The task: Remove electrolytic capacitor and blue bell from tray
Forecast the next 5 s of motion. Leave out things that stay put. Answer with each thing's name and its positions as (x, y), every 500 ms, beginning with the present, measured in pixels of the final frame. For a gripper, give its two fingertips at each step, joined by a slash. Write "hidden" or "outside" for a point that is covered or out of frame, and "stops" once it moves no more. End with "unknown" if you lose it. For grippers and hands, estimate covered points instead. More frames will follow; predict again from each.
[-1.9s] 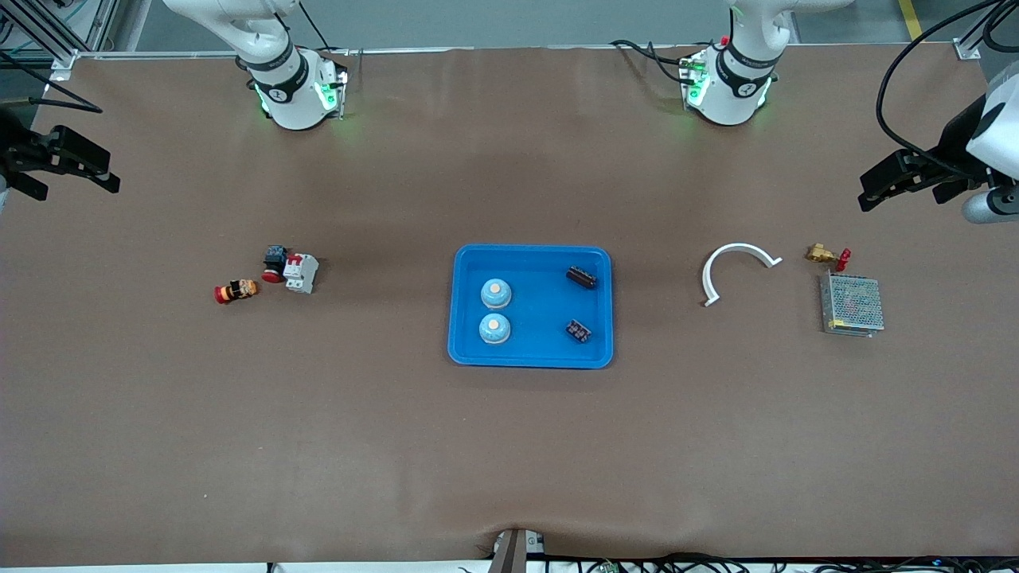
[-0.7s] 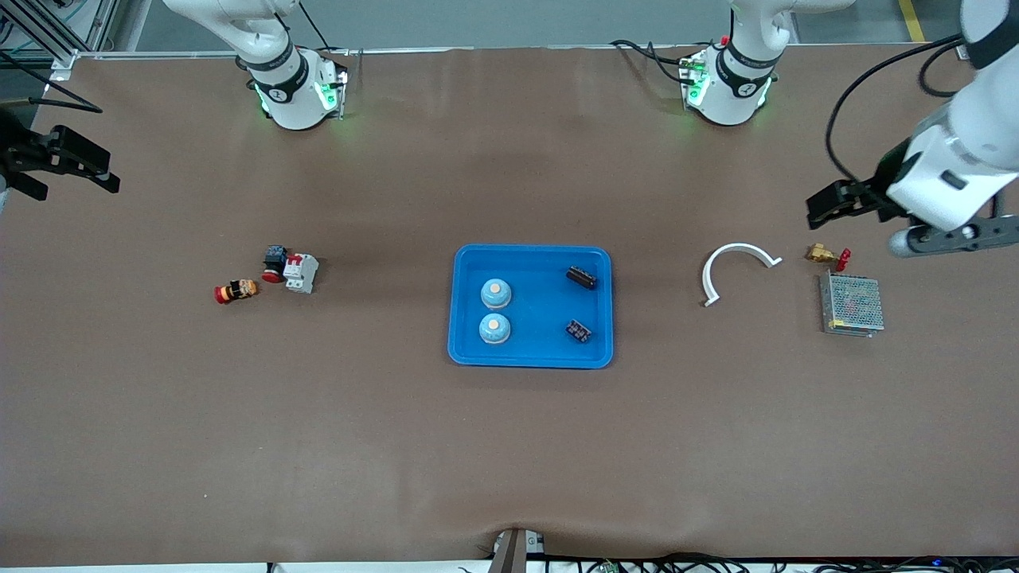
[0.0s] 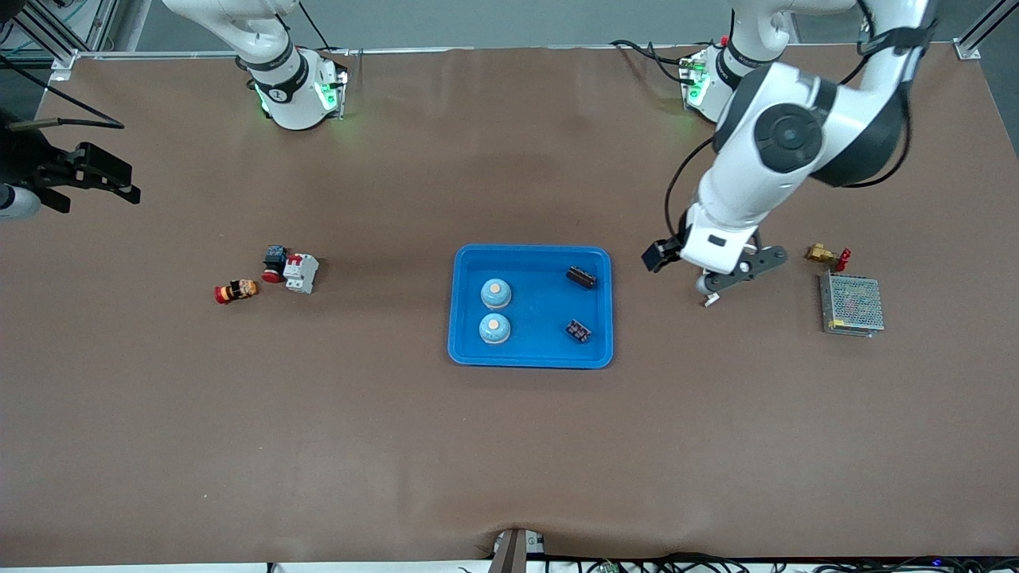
long dark electrolytic capacitor: (581, 277) hidden hidden hidden hidden hidden hidden hidden (635, 315) (691, 321) (753, 317)
robot's left gripper: (655, 267)/(700, 248) (595, 276)/(630, 249) (576, 285)/(601, 257) (571, 285)/(589, 262) (574, 288)/(590, 266) (576, 285)/(587, 270) (572, 289)/(580, 278) (580, 298)/(589, 286) (636, 312)/(647, 300) (697, 320)/(710, 309) (757, 316)/(771, 307)
robot's right gripper: (73, 207)/(138, 198) (90, 219)/(155, 211) (183, 244)/(243, 240) (260, 278)/(317, 273) (305, 291)/(359, 287) (319, 298)/(372, 293) (338, 299)/(390, 296) (366, 297)/(416, 297) (410, 287)/(458, 288) (443, 283)/(489, 285) (460, 285)/(504, 288)

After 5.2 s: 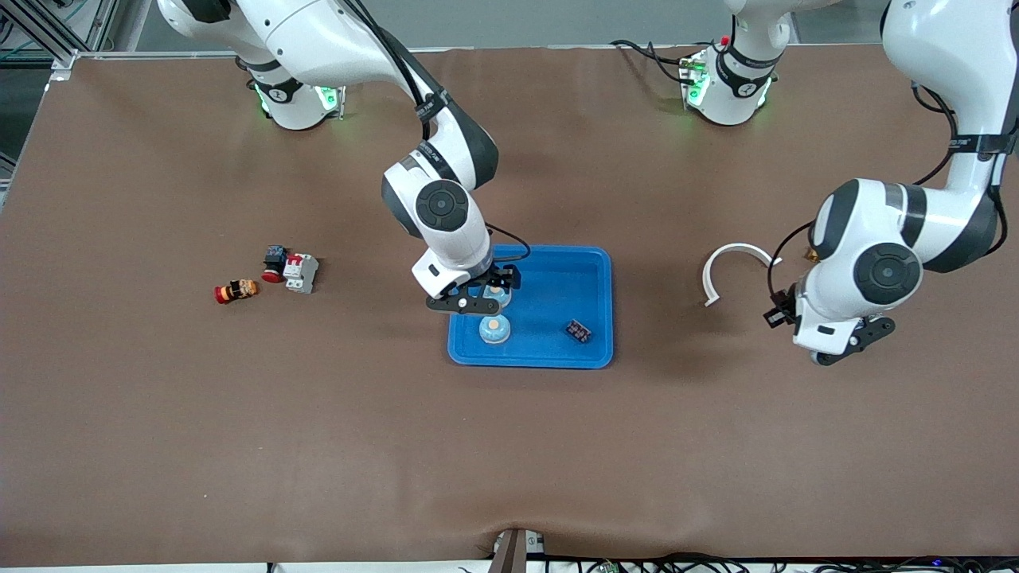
blue bell: (495, 293) (495, 293) (495, 293) (495, 293) (495, 293) (495, 293) (495, 293) (495, 293) hidden hidden (387, 317)
robot's left gripper: (778, 313)/(792, 304) (780, 311)/(794, 304) (784, 309)/(797, 303) (777, 306)/(790, 300) (775, 305)/(788, 298) (774, 305)/(787, 298) (771, 317)/(802, 301) (767, 328)/(811, 309) (709, 332)/(750, 311) (655, 339)/(690, 310) (592, 339)/(620, 307)
robot's right gripper: (462, 286)/(505, 288) (473, 283)/(515, 284) (473, 285)/(514, 285) (477, 285)/(518, 284) (475, 288)/(516, 287) (475, 290)/(516, 289) (476, 293)/(516, 291) (480, 294)/(512, 293) (482, 297)/(509, 296) (473, 295)/(503, 294) (410, 305)/(442, 301)

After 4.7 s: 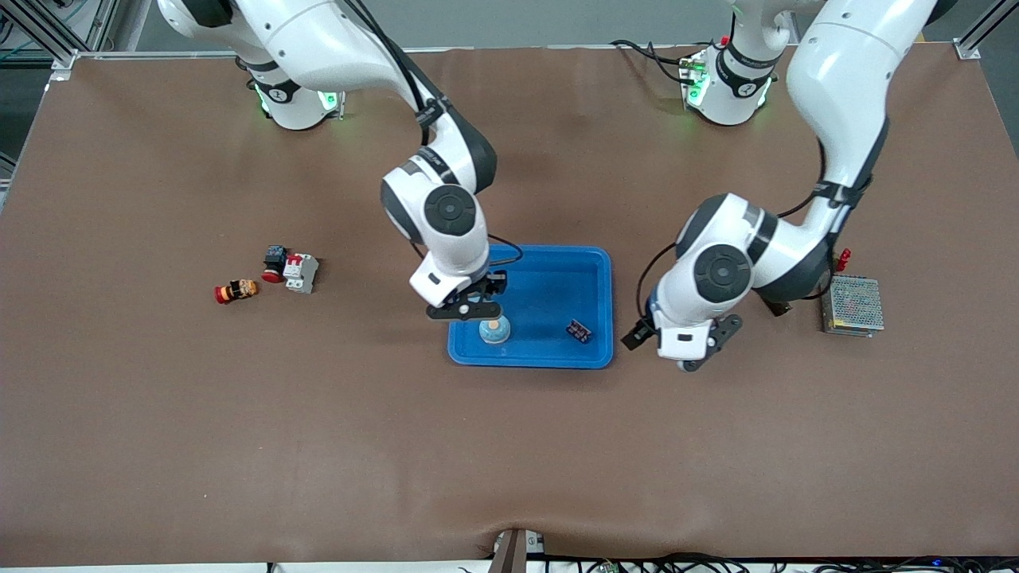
blue bell: hidden (387, 317) (339, 335) (291, 353) (244, 371) stops
short dark electrolytic capacitor: (578, 331) (578, 331) (575, 332) (573, 332) (570, 333) (569, 336) (595, 340) (648, 338) (707, 330) (744, 321) (740, 315)
robot's left gripper: (632, 337)/(664, 307) (581, 335)/(607, 306) (570, 338)/(589, 314) (566, 333)/(582, 315) (570, 331)/(579, 320) (570, 332)/(579, 321) (582, 340)/(592, 329) (666, 341)/(680, 332) (733, 330)/(748, 324) (751, 318)/(766, 314) (739, 312)/(754, 308)
robot's right gripper: (456, 297)/(486, 296) (371, 314)/(404, 306) (273, 343)/(305, 327) (225, 371)/(255, 352) (225, 379)/(251, 360) (229, 381)/(253, 363) (231, 382)/(255, 363) (232, 381)/(256, 363) (222, 388)/(258, 361) (213, 391)/(252, 365) (223, 380)/(265, 361)

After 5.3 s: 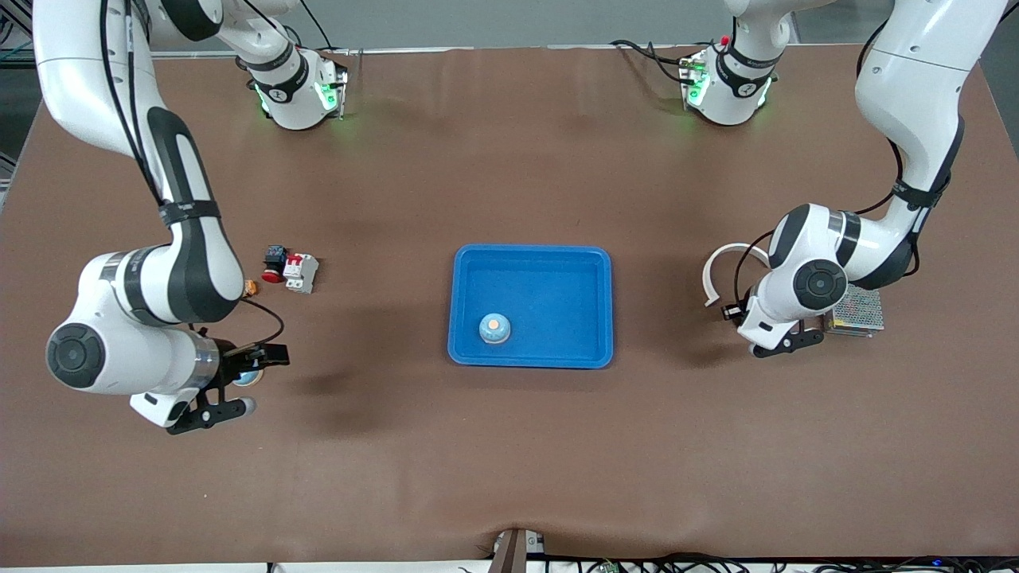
robot's left gripper: (735, 312)/(755, 306) (715, 326)/(757, 315) (730, 337)/(776, 325) (769, 341)/(822, 326) (807, 315)/(865, 296) (853, 276)/(912, 251) (854, 269)/(919, 254) (873, 268)/(939, 257) (871, 267)/(938, 257) (866, 259)/(934, 249) (875, 239)/(945, 235)
robot's right gripper: (239, 374)/(284, 360) (278, 355)/(326, 350) (351, 328)/(398, 335) (421, 314)/(466, 326) (449, 313)/(493, 327) (460, 314)/(502, 327) (472, 314)/(513, 326) (475, 313)/(516, 325) (475, 316)/(515, 327) stops

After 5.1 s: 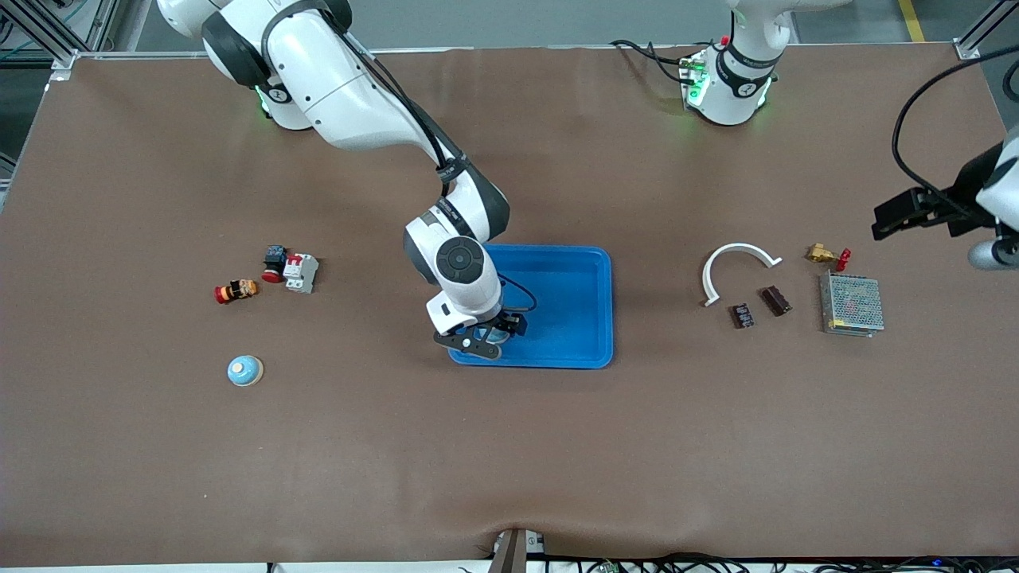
blue bell: (494, 328) (494, 328) (494, 328) (492, 330) (474, 336) (422, 348) (360, 364) (306, 377) (283, 382) stops
robot's left gripper: (877, 234)/(947, 230) (868, 212)/(940, 213) (869, 212)/(941, 214) (878, 206)/(952, 208) (877, 205)/(950, 207) (874, 198)/(946, 200) stops
robot's right gripper: (473, 321)/(512, 332) (474, 321)/(513, 331) (477, 323)/(510, 331) (480, 326)/(507, 333) (462, 329)/(490, 337) (406, 339)/(438, 343) (347, 359)/(380, 355) (284, 382)/(315, 368) (263, 390)/(291, 372) stops

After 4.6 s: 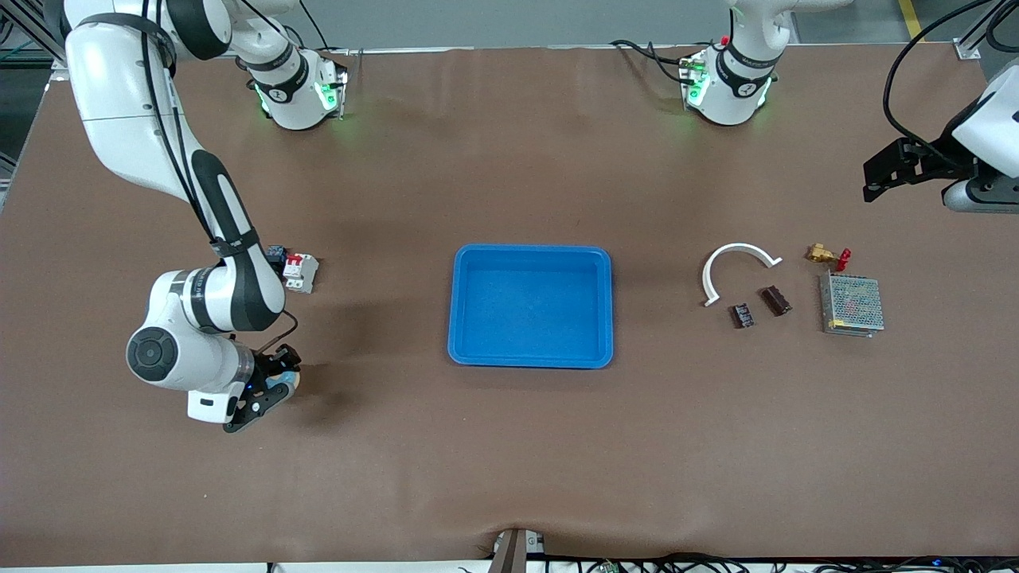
robot's right gripper: (268, 386)/(294, 368) (268, 387)/(293, 368) (269, 386)/(294, 367) (266, 388)/(290, 369) (265, 389)/(290, 370) (260, 392)/(294, 366) (254, 395)/(291, 370) (179, 376)/(227, 353) (95, 283)/(154, 270) (60, 245)/(122, 240) (51, 244)/(115, 241)

